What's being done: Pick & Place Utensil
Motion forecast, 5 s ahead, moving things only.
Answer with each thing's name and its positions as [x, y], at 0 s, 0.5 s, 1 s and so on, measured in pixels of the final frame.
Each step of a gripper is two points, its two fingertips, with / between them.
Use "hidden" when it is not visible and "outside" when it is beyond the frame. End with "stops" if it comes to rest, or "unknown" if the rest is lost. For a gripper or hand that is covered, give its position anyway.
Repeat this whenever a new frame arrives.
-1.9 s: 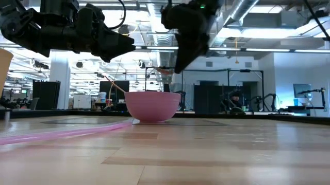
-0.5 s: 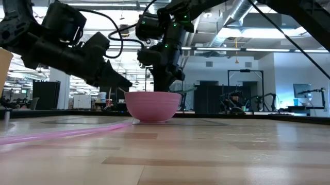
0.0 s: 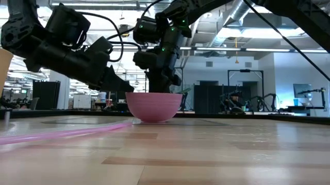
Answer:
robot's left gripper: [133, 91]/[133, 91] [134, 91]/[134, 91] [134, 91]/[134, 91] [136, 73]/[136, 72] [132, 44]/[132, 44] [129, 45]/[129, 44] [117, 27]/[117, 27] [118, 13]/[118, 13] [127, 1]/[127, 0] [131, 17]/[129, 13] [110, 18]/[106, 8]
robot's right gripper: [150, 101]/[151, 102] [150, 101]/[151, 102] [151, 100]/[153, 101] [148, 72]/[150, 73] [154, 24]/[155, 26] [170, 6]/[171, 9] outside [207, 4]/[205, 8] [210, 21]/[208, 24] stops

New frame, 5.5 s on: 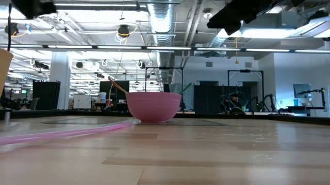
yellow paper cup: [2, 75] [2, 75] [2, 77] [14, 77] [41, 70] [89, 74] [86, 81] [90, 89] [94, 99] stops
robot's left gripper: [32, 18]/[20, 3] outside outside outside [39, 54]/[39, 54] [89, 64]/[88, 64] [87, 75]/[87, 75] [100, 85]/[100, 85] [97, 94]/[97, 95] [100, 95]/[100, 95] [102, 93]/[102, 94]

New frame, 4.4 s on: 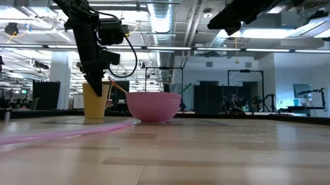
pink wrapped straw: [67, 133] [67, 133] [67, 133] [67, 133] [67, 133] [67, 133] [67, 133] [66, 134] [70, 130] [76, 123] [81, 84]
robot's left gripper: [100, 95]/[100, 95] [101, 94]/[102, 95] [110, 84]/[111, 85] [116, 76]/[118, 77] [130, 58]/[131, 56] [118, 63]/[118, 59] [111, 101]/[112, 97] [122, 120]/[124, 118] [118, 127]/[120, 126] [121, 123]/[121, 123] [140, 69]/[140, 69]

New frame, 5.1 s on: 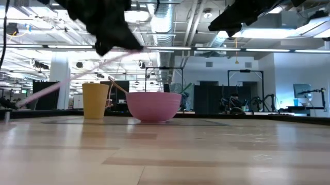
pink wrapped straw: [81, 75] [107, 31] [109, 23] [115, 19] [115, 36] [110, 60] [108, 72] [110, 76] [110, 79] stops
robot's left gripper: [141, 52]/[141, 52] [137, 5]/[137, 5] outside outside [129, 14]/[129, 14] [124, 39]/[124, 39] [117, 58]/[117, 58] [115, 62]/[115, 62] [117, 54]/[119, 53] [125, 29]/[125, 27] [124, 18]/[123, 16]

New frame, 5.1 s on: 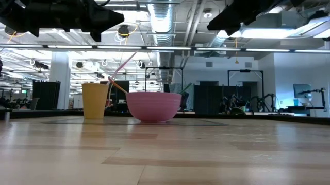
robot's left gripper: [124, 18]/[123, 17] [115, 12]/[115, 12] [103, 13]/[103, 13] [92, 11]/[92, 11] [88, 27]/[88, 27] [85, 19]/[85, 19] [86, 28]/[86, 28] [89, 34]/[89, 34] [90, 41]/[90, 41] [93, 47]/[92, 47] [93, 47]/[92, 46]
robot's right gripper: [210, 25]/[208, 28] outside outside outside/[252, 1] [267, 4]/[264, 8] outside/[275, 5] [275, 11]/[270, 15] [275, 11]/[270, 16] [275, 12]/[270, 16] [275, 12]/[270, 16] [269, 27]/[265, 31]

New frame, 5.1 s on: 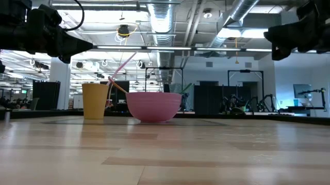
robot's right gripper: [268, 29]/[264, 32] [267, 35]/[263, 38] [267, 39]/[263, 42] stops

